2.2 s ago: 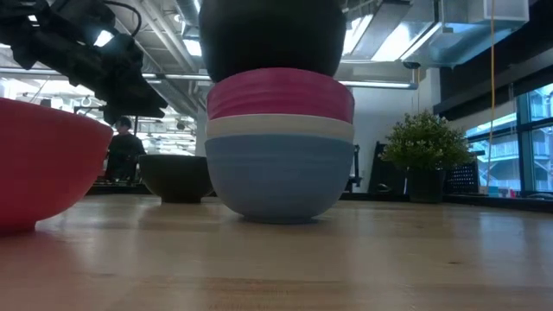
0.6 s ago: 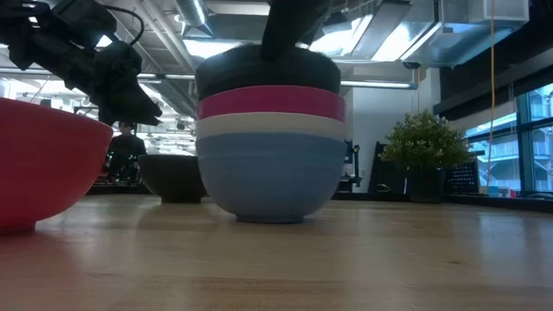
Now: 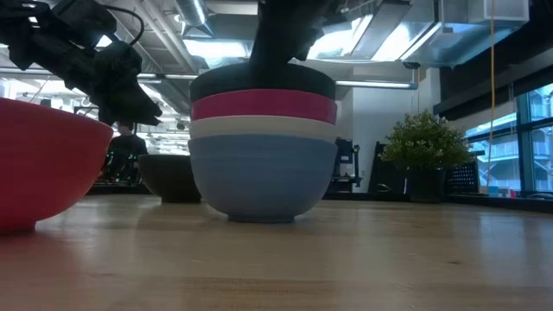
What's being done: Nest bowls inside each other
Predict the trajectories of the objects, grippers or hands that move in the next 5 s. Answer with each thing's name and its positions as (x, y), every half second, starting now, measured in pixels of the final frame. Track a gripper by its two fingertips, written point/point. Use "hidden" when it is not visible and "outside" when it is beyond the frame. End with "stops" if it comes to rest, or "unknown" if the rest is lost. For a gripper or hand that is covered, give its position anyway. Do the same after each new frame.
robot's left gripper: (158, 123)/(160, 116) (158, 123)/(160, 116) (158, 123)/(160, 116) (161, 123)/(163, 116) (166, 126)/(169, 120) (180, 113)/(184, 107) (178, 115)/(183, 108) (181, 133)/(187, 127) (177, 135)/(183, 131) (171, 142)/(178, 138) (167, 158)/(174, 156)
robot's right gripper: (255, 72)/(255, 80) (250, 68)/(250, 87) outside/(225, 9) outside (261, 6)/(264, 16) outside (354, 14)/(354, 27) (378, 47)/(376, 62) (392, 70)/(389, 85) (388, 37)/(384, 56) (387, 44)/(384, 62)

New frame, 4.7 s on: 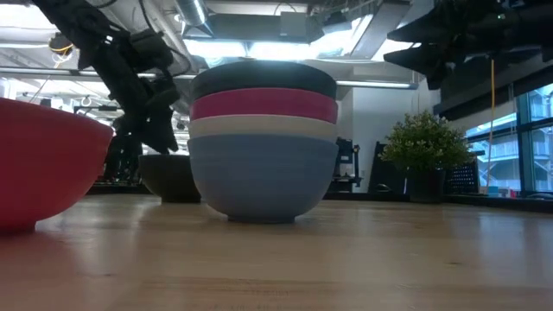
black bowl: (180, 178) (180, 178) (180, 178) (180, 178) (180, 178) (172, 177) (178, 152) (203, 91) (229, 30) (244, 17) (260, 28)
robot's left gripper: (168, 154)/(175, 151) (166, 159)/(173, 156) (160, 162)/(167, 160) (158, 163)/(165, 161) (153, 165)/(159, 163) (156, 164)/(156, 164) (162, 160)/(162, 160) (204, 73)/(204, 73) (226, 56)/(226, 56) (248, 40)/(248, 40) (262, 51)/(262, 51)

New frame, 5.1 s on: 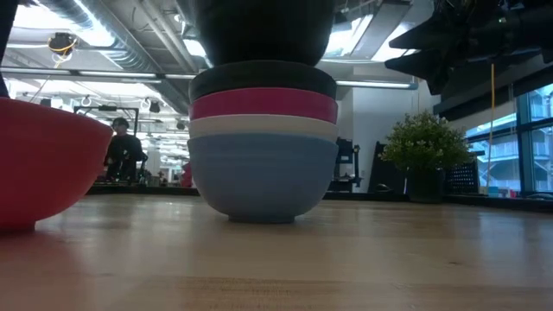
black bowl: (264, 31) (265, 57) (267, 83) (268, 104) stops
robot's left gripper: (262, 56)/(262, 56) (269, 92)/(269, 92) (271, 97)/(271, 95) (270, 100)/(272, 92) (271, 79)/(273, 72) outside outside outside outside outside outside

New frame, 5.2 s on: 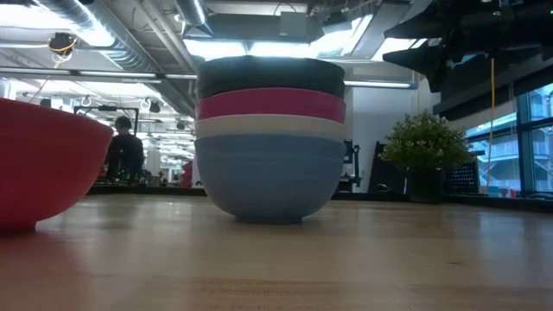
red bowl: (10, 164) (10, 164) (10, 164) (10, 164) (10, 164) (10, 164) (10, 164) (10, 164) (10, 164) (8, 159) (13, 114)
robot's left gripper: outside outside outside outside (63, 38)/(47, 16) (32, 74)/(14, 51) (4, 107)/outside (14, 119)/outside outside outside (2, 149)/(2, 149)

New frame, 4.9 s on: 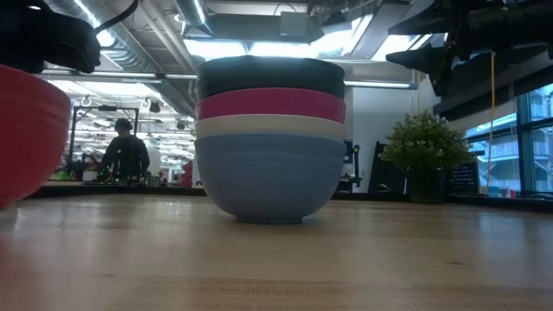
black bowl: (268, 104) (268, 104) (268, 104) (269, 102) (269, 100) (270, 96) (272, 89) (275, 92) stops
red bowl: (0, 136) (67, 22) (153, 0) (192, 18) (232, 35) (260, 54) (270, 72) (274, 76) stops
robot's left gripper: outside (80, 77)/(80, 76) (155, 9)/(155, 8) (206, 51)/(206, 50) (246, 61)/(246, 61) (246, 94)/(246, 94) (262, 107)/(262, 106) (264, 105)/(267, 97) (281, 45)/(284, 38) outside outside
robot's right gripper: (388, 32)/(385, 56) (389, 31)/(385, 55) (391, 28)/(386, 53) (392, 27)/(387, 52) (393, 37)/(388, 61) (395, 36)/(389, 60) (397, 35)/(390, 59) (398, 41)/(391, 65) (398, 40)/(391, 64) (400, 35)/(392, 59) (401, 13)/(393, 36)

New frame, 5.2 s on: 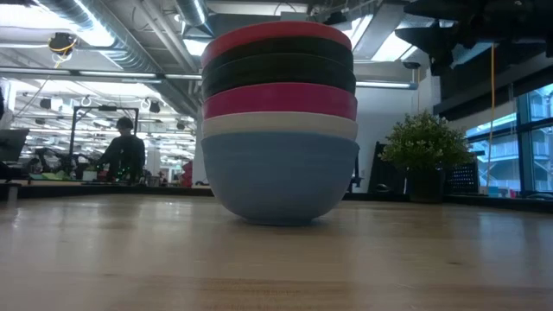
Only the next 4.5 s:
robot's left gripper: outside outside (175, 20)/(177, 12) (162, 45)/(164, 38) (165, 74)/(167, 71) (167, 86)/(167, 86) (165, 90)/(166, 90) stops
robot's right gripper: (403, 9)/(394, 32) (400, 17)/(392, 38) (394, 34)/(389, 52) (383, 74)/(386, 85) (385, 100)/(392, 106) (388, 103)/(395, 109) (397, 104)/(404, 111) (410, 58)/(413, 70) (411, 50)/(412, 63) (413, 69)/(415, 80)

